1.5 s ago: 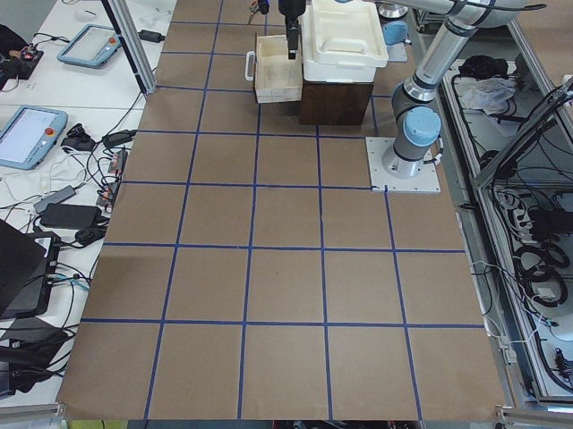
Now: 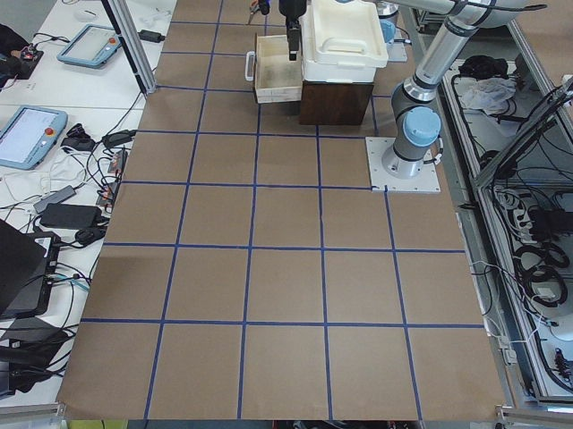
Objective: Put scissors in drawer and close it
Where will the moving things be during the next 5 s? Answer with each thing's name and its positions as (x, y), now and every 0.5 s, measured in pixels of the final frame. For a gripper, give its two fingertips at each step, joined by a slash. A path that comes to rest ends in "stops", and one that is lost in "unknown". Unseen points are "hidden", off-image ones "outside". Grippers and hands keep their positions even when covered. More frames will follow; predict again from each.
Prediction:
robot's right gripper: outside outside outside (263, 1)/outside (262, 8)/(245, 6) (262, 11)/(247, 9) (259, 13)/(250, 12) (257, 13)/(251, 12) (256, 3)/(250, 2) outside outside

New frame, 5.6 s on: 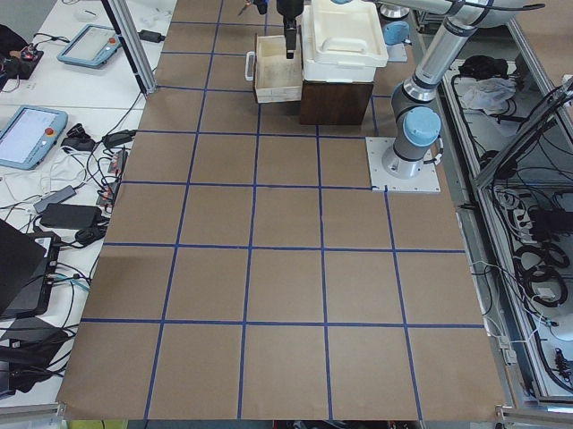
orange-handled scissors: (249, 4) (256, 18) (263, 33) (269, 46) (272, 52) (275, 57) (277, 62) (278, 64) stops
robot's right gripper: (255, 6)/(248, 2) (263, 23)/(255, 20) (272, 38)/(264, 37) (273, 50)/(265, 50) (274, 57)/(267, 57) (278, 61)/(270, 61) (282, 65)/(274, 65) (284, 68)/(276, 68) (286, 67)/(274, 68) (275, 47)/(253, 47) outside

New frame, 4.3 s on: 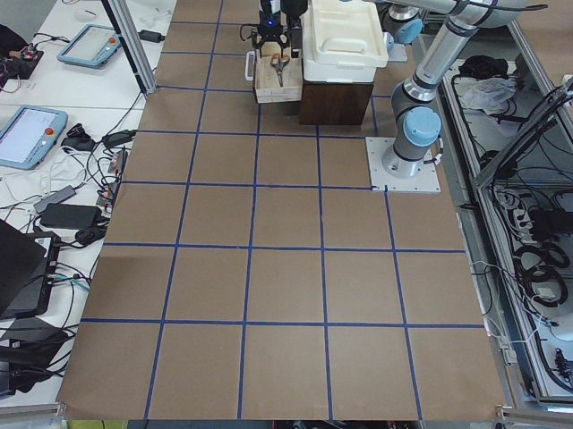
robot's left gripper: (295, 58)/(291, 41) (295, 58)/(291, 41) (295, 58)/(291, 41) (295, 58)/(291, 41) (295, 59)/(291, 41) (295, 59)/(291, 41) (295, 59)/(291, 41) (295, 59)/(291, 41) (277, 62)/(271, 44) (246, 65)/(240, 47) (233, 74)/(226, 58)
robot's right gripper: (281, 60)/(264, 60) (263, 15)/(242, 11) outside outside outside outside stops

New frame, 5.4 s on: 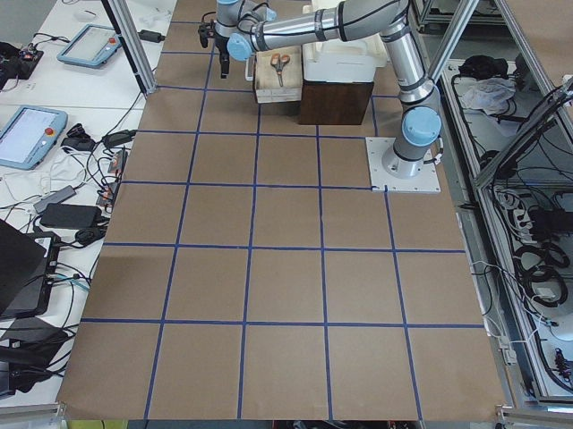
wooden drawer with white handle: (278, 68) (278, 68) (278, 68) (278, 68) (278, 68) (279, 68) (284, 67) (296, 67) (307, 66) (315, 66) (318, 66)
robot's left gripper: (223, 78)/(221, 62) (225, 86)/(227, 71) (231, 88)/(230, 73) (241, 89)/(240, 76) (247, 90)/(246, 77) (248, 88)/(247, 75) (252, 85)/(251, 72) (260, 79)/(258, 65) (273, 78)/(270, 64) (286, 76)/(284, 63) (297, 71)/(295, 59)

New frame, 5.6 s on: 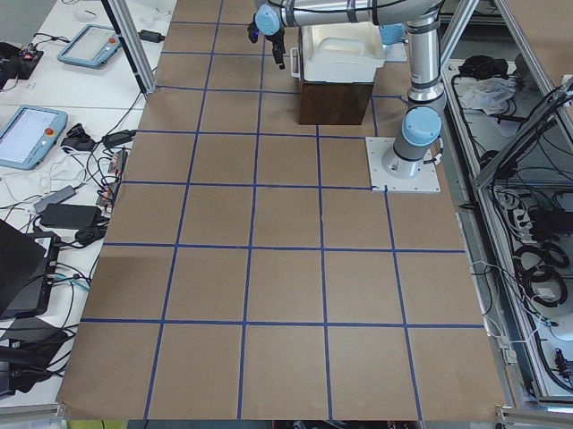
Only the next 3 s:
robot's left gripper: (282, 69)/(282, 55) (262, 58)/(265, 42) (263, 44)/(265, 26) (270, 47)/(270, 29) (271, 52)/(270, 33) stops

